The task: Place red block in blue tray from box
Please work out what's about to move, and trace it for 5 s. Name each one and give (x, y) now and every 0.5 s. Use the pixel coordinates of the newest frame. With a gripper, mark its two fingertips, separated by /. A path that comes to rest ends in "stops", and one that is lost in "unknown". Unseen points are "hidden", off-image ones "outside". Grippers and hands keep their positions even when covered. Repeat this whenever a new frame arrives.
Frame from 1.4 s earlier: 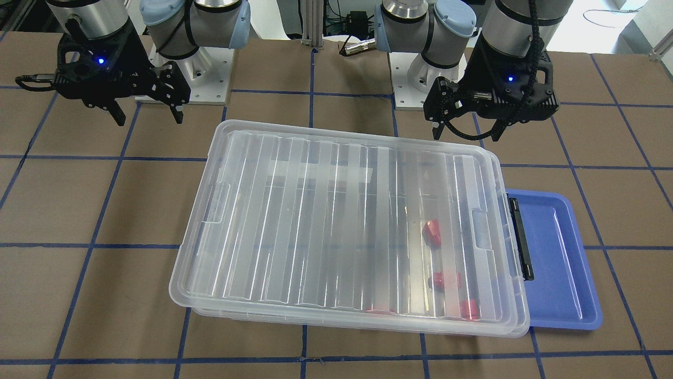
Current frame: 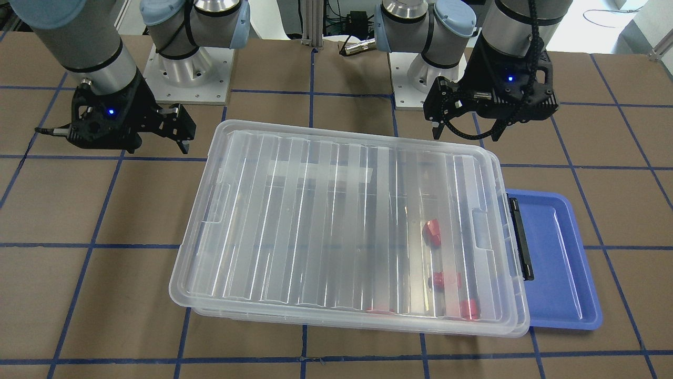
clear ribbed plastic lid: (350, 220) (350, 220) (349, 220) (341, 220) (325, 219) (308, 218) (291, 217) (275, 216) (260, 215) (244, 214) (242, 214)
robot's right gripper: (185, 150)/(136, 150) (200, 184)/(152, 183) (206, 199)/(160, 199) (194, 200)/(147, 199) (183, 201)/(135, 201) (169, 202)/(120, 202) (145, 202)/(95, 204) (128, 201)/(77, 204) (117, 199)/(64, 204) (94, 197)/(41, 203) (87, 194)/(32, 200)

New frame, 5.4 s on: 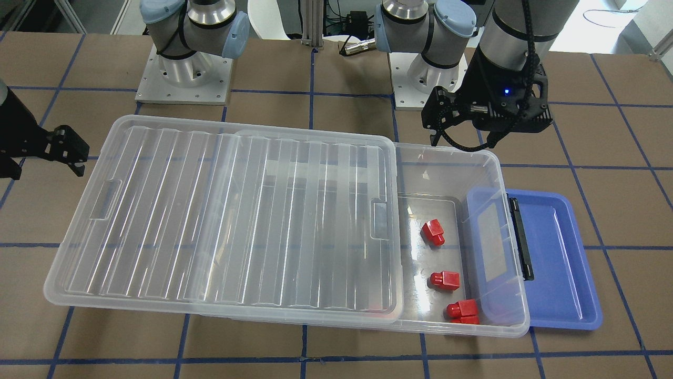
robot's left gripper: (486, 145)/(434, 143) (484, 171)/(434, 170) (470, 198)/(425, 198) (467, 211)/(425, 214) (460, 211)/(421, 215) (454, 215)/(417, 220) (451, 219)/(415, 224) (447, 220)/(412, 225) (446, 224)/(412, 230) (437, 229)/(418, 232) (436, 229)/(423, 231)
robot's right gripper: (79, 173)/(20, 175) (86, 145)/(28, 147) (93, 141)/(35, 143) (128, 142)/(71, 142) (135, 142)/(78, 143) (119, 144)/(63, 144) (119, 146)/(64, 145) (124, 146)/(71, 145) stops

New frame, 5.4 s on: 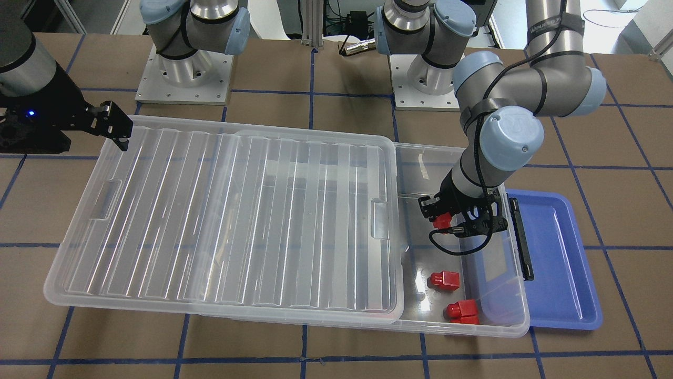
clear ribbed plastic lid: (242, 214) (242, 214) (242, 214) (242, 214) (242, 214) (243, 214) (245, 215) (261, 216) (288, 217) (315, 218) (335, 219)
red block: (443, 220) (485, 224) (527, 228) (559, 237) (552, 259) (546, 260) (540, 261) stops
robot's left gripper: (445, 216)/(431, 218) (474, 197)/(457, 198) (531, 206)/(514, 206) (564, 233)/(548, 231) (552, 256)/(538, 254) (544, 259)/(529, 256) (561, 251)/(527, 246) (575, 226)/(537, 220) (557, 200)/(515, 196) (514, 174)/(465, 174) (487, 152)/(436, 153)
robot's right gripper: (124, 146)/(71, 146) (122, 146)/(68, 146) (92, 167)/(38, 165) (73, 183)/(22, 181) (78, 184)/(28, 182) (80, 183)/(32, 180) (86, 186)/(38, 183) (102, 192)/(54, 191) (127, 196)/(78, 195) (159, 196)/(112, 195) (180, 195)/(133, 193)

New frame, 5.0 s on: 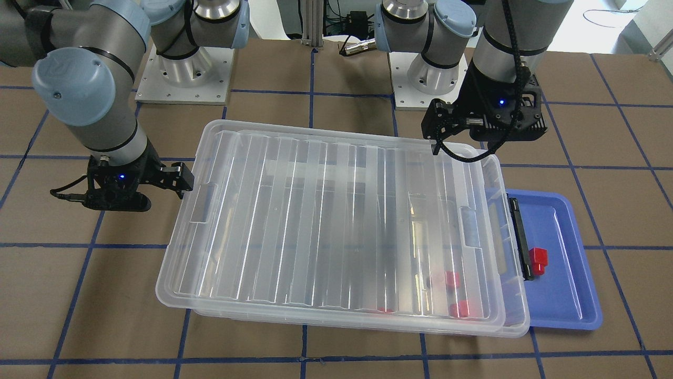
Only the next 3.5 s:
clear ribbed plastic lid: (335, 219) (342, 219) (348, 220) stops
robot's right gripper: (180, 195)/(133, 193) (193, 193)/(146, 191) (193, 191)/(145, 189) (184, 147)/(132, 145) (175, 129)/(120, 125) (174, 124)/(119, 120) stops

